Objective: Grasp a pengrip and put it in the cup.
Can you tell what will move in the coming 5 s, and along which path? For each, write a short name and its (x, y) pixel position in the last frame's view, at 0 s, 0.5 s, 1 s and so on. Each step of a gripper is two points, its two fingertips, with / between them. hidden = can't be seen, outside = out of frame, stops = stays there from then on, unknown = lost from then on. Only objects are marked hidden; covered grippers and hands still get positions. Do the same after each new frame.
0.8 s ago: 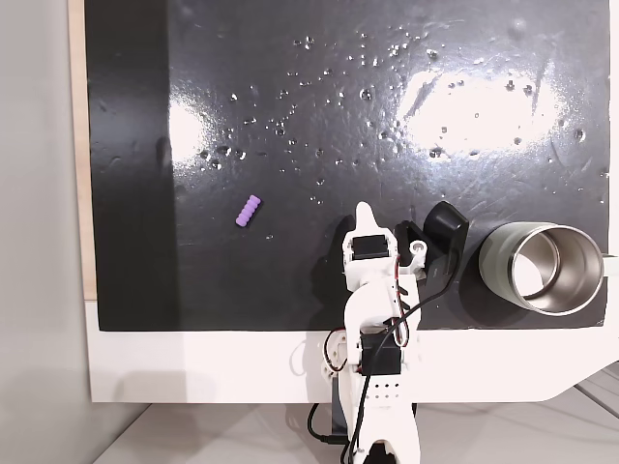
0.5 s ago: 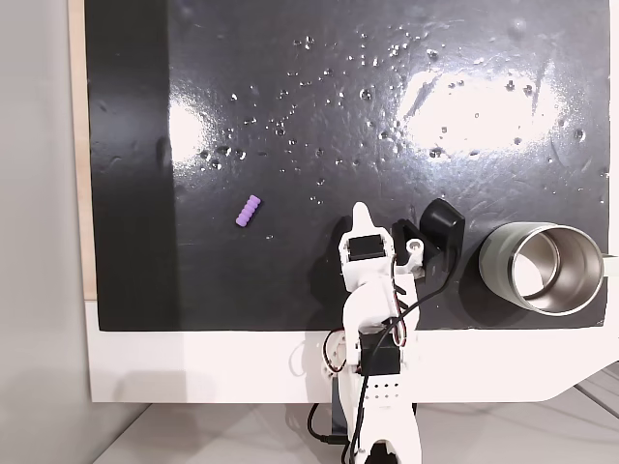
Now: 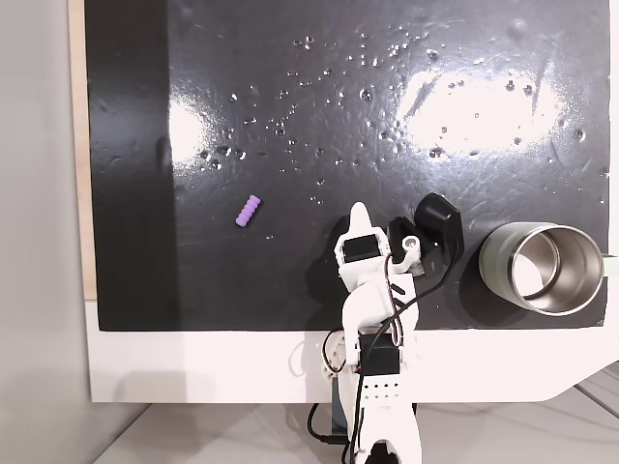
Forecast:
purple pen grip: (249, 211) (249, 211) (249, 211) hidden hidden hidden hidden hidden hidden (511, 246) (574, 250)
gripper: (365, 206)/(365, 206) (352, 191)/(352, 191) (317, 182)/(316, 182) (303, 160)/(297, 151) (273, 186)/(256, 170) (258, 213)/(239, 200) (257, 217)/(256, 216) (300, 184)/(299, 184) (408, 180)/(408, 179) (528, 239)/(528, 238) (596, 246)/(596, 245)

